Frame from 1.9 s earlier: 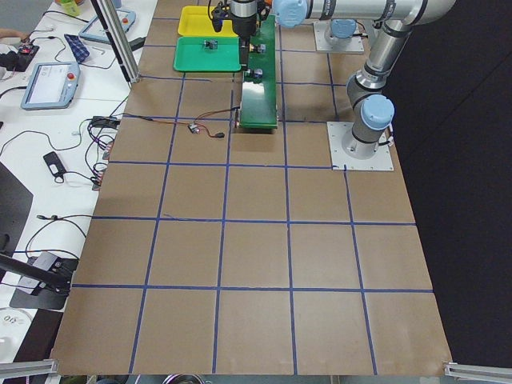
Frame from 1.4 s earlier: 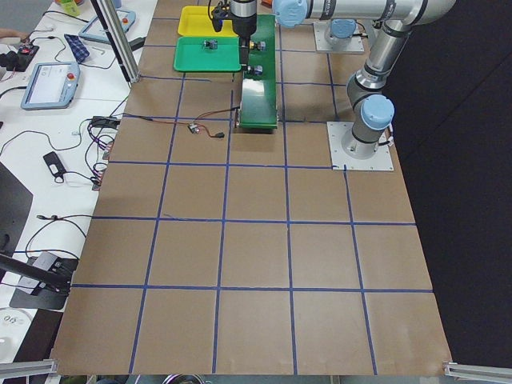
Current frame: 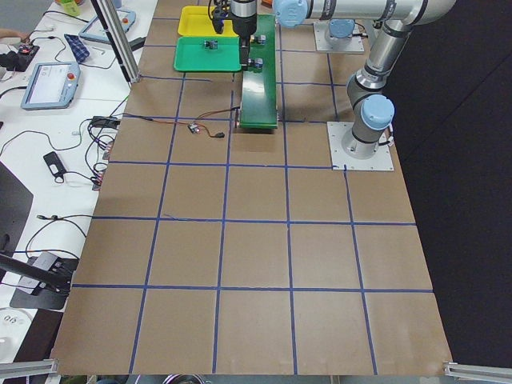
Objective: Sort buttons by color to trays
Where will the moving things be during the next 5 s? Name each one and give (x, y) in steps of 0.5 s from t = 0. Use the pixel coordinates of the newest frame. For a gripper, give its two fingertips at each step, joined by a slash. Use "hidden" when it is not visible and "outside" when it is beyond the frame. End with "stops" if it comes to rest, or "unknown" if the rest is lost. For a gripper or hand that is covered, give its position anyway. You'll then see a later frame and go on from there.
green push button: (255, 63) (255, 61) (255, 58) (256, 55) (256, 53) (256, 51) (256, 49) (256, 47) (256, 45) (256, 43) (256, 41)
yellow push button: (258, 39) (258, 37) (258, 35) (258, 33) (259, 31) (259, 29) (259, 27) hidden hidden hidden hidden
robot's right gripper: (234, 18)/(221, 16) (243, 21)/(229, 17) (250, 27)/(239, 21) (250, 28)/(241, 19) (249, 27)/(244, 17) (255, 30)/(251, 20) (257, 32)/(253, 24) (255, 31)/(254, 28) (242, 26)/(241, 22) (218, 19)/(217, 15) (218, 16)/(216, 13)

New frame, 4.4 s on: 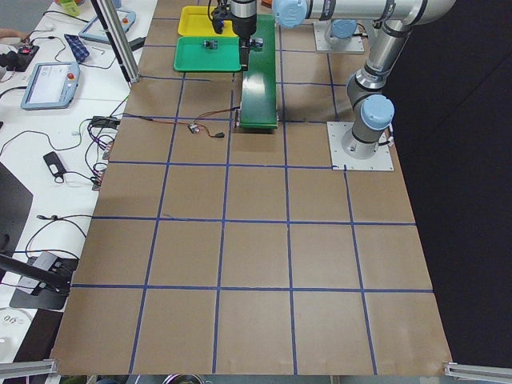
green push button: (256, 43) (256, 41) (257, 39) (257, 37) (257, 34) (257, 33) (257, 31) (257, 30) hidden hidden hidden
robot's right gripper: (221, 20)/(220, 16) (217, 16)/(216, 13) (220, 15)/(216, 9) (230, 15)/(225, 6) (246, 21)/(242, 12) (255, 28)/(253, 19) (258, 34)/(257, 25) (260, 36)/(259, 30) (256, 33)/(255, 29) (238, 30)/(238, 26) (218, 28)/(217, 24)

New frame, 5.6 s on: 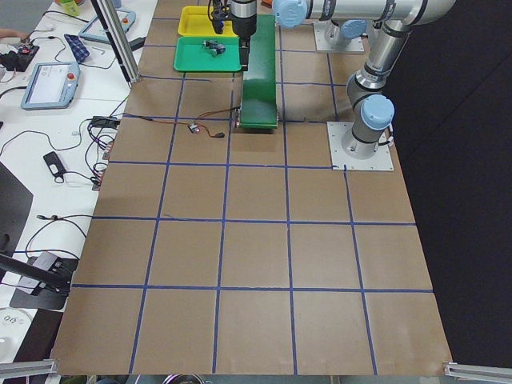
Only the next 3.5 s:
robot's right gripper: (218, 28)/(216, 18) (220, 20)/(218, 10) outside outside outside outside stops

